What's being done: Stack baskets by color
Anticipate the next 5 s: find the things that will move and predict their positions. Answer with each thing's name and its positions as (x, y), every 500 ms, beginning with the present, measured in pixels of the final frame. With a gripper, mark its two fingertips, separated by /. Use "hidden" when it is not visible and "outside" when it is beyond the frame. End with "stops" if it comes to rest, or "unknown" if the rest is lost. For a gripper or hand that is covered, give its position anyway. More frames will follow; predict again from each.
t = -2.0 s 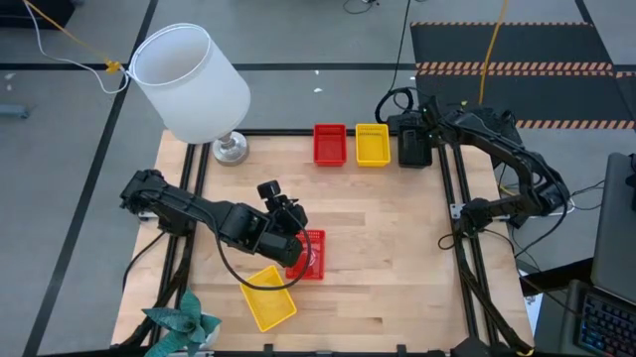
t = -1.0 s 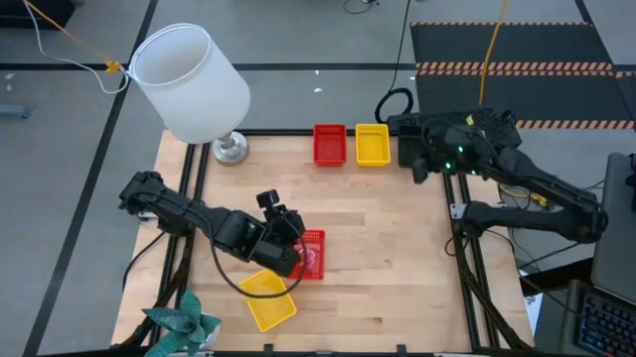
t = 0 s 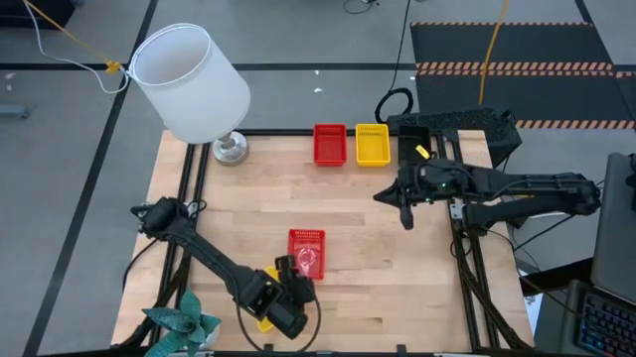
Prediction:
red plastic basket: (306, 254) (306, 254) (306, 254) (306, 251) (308, 234) (315, 202) (324, 193) (325, 197) stops
robot's left gripper: (305, 281)/(307, 299) (307, 278)/(309, 298) (309, 270)/(311, 282) (303, 270)/(304, 278) (305, 263)/(305, 264) (315, 223)/(315, 223) (326, 217)/(326, 217) (326, 218)/(326, 220) (328, 221)/(328, 223) (333, 221)/(333, 226) (318, 216)/(321, 230)
robot's right gripper: (374, 197)/(374, 197) (370, 194)/(370, 194) (370, 193)/(370, 193) (370, 194)/(370, 194) (370, 209)/(370, 209) (351, 217)/(351, 211) (340, 229)/(338, 217) (334, 223)/(333, 213) (335, 219)/(335, 218) stops

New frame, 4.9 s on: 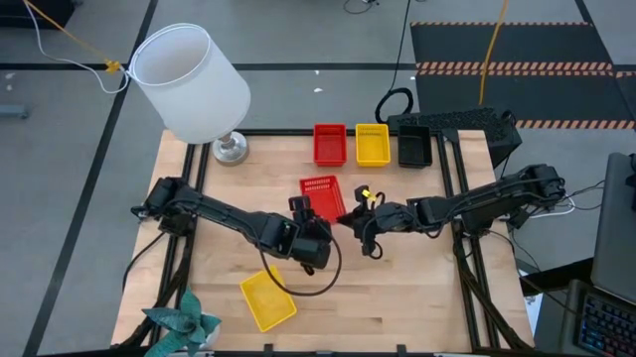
red plastic basket: (323, 200) (324, 199) (326, 197) (327, 196) (328, 195) (329, 196) (331, 194) (337, 185) (341, 166) (340, 141) (333, 127)
robot's left gripper: (318, 216)/(321, 230) (318, 219)/(319, 226) (318, 221)/(318, 222) (322, 220)/(322, 221) (322, 220)/(322, 221) (323, 220)/(323, 221) (324, 220)/(324, 221) (317, 212)/(322, 229) (296, 224)/(302, 238) (296, 245)/(301, 257) (312, 258)/(315, 270)
robot's right gripper: (337, 218)/(337, 217) (336, 218)/(336, 218) (336, 219)/(336, 217) (335, 221)/(335, 211) (336, 220)/(335, 216) (336, 220)/(335, 214) (336, 217)/(336, 216) (342, 214)/(342, 213) (351, 192)/(351, 191) (347, 162)/(347, 161) (339, 140)/(339, 140)

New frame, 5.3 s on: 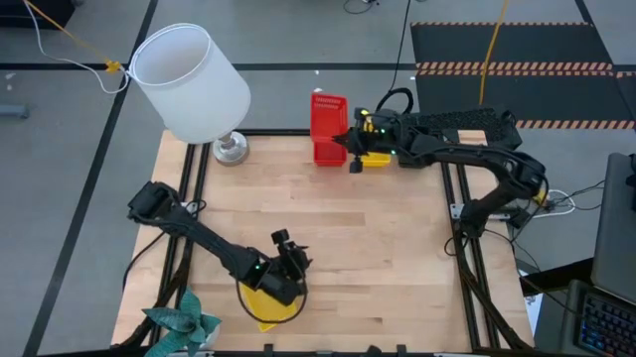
red plastic basket: (329, 118) (326, 130) (328, 135) (331, 138) stops
robot's right gripper: (332, 137)/(332, 137) (329, 145)/(329, 144) (331, 150)/(331, 150) stops

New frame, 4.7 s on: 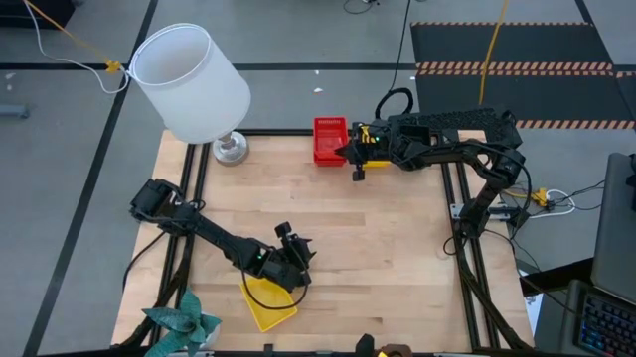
yellow plastic basket: (268, 298) (268, 298) (268, 298) (268, 298) (268, 298) (268, 298) (268, 298) (268, 298) (268, 288) (283, 265) (305, 232)
robot's left gripper: (312, 241)/(316, 252) (312, 241)/(316, 252) (312, 241)/(316, 252) (309, 244)/(312, 256) (294, 270)/(295, 283) (277, 297)/(276, 311) (258, 308)/(252, 321) (253, 301)/(247, 311) (253, 303)/(253, 304) (271, 279)/(271, 280) (296, 241)/(296, 241)
robot's right gripper: (334, 151)/(334, 150) (334, 155)/(334, 150) (332, 158)/(333, 149) (335, 164)/(335, 154) (354, 199)/(353, 187) (362, 241)/(358, 230) (361, 242)/(357, 231) (360, 242)/(356, 230) (360, 242)/(356, 230) (358, 241)/(355, 229) (351, 240)/(349, 227)

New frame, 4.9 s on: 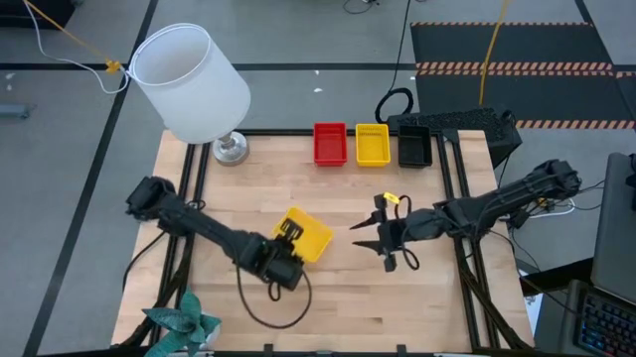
yellow plastic basket: (303, 235) (311, 220) (313, 223) (316, 225) (322, 228) (328, 222) (335, 213) (342, 200) (354, 168) (370, 140) (379, 124)
robot's left gripper: (291, 246)/(290, 247) (299, 232)/(299, 232) (301, 235)/(301, 235) (304, 236)/(304, 236) (310, 239)/(309, 240) (316, 233)/(315, 236) (321, 227)/(320, 241) (296, 214)/(299, 230) (291, 212)/(295, 228) stops
robot's right gripper: (353, 239)/(352, 226) (347, 246)/(344, 234) (336, 244)/(333, 232) (335, 246)/(332, 236) (336, 247)/(334, 242) (336, 245)/(335, 244) (341, 244)/(341, 244) (341, 223)/(341, 222) (351, 192)/(351, 192) (366, 166)/(366, 165) (373, 146)/(373, 146)

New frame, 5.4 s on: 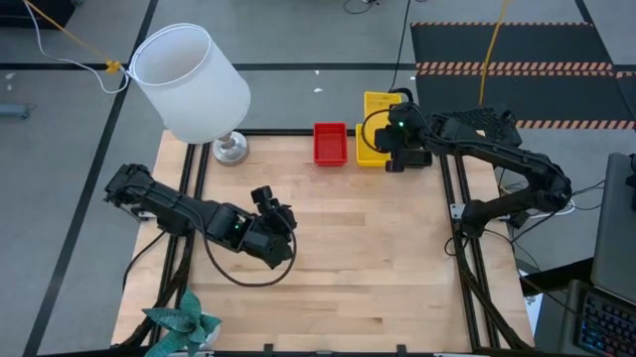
yellow plastic basket: (383, 115) (378, 124) (375, 132) (374, 139) (373, 141) stops
robot's left gripper: (291, 207)/(296, 222) (291, 208)/(296, 223) (293, 208)/(298, 224) (293, 208)/(298, 224) (293, 208)/(298, 224) (293, 208)/(298, 224) (293, 208)/(298, 224) (308, 210)/(311, 223) (300, 216)/(300, 216) (280, 217)/(280, 218) (276, 212)/(276, 214)
robot's right gripper: (378, 138)/(378, 137) (374, 144)/(374, 144) (370, 151)/(370, 151) (368, 156)/(368, 155) (369, 156)/(369, 153) (368, 158)/(369, 150) (360, 174)/(362, 165) (369, 202)/(369, 199) (381, 207)/(381, 207) (382, 209)/(382, 208) (386, 199)/(386, 199)

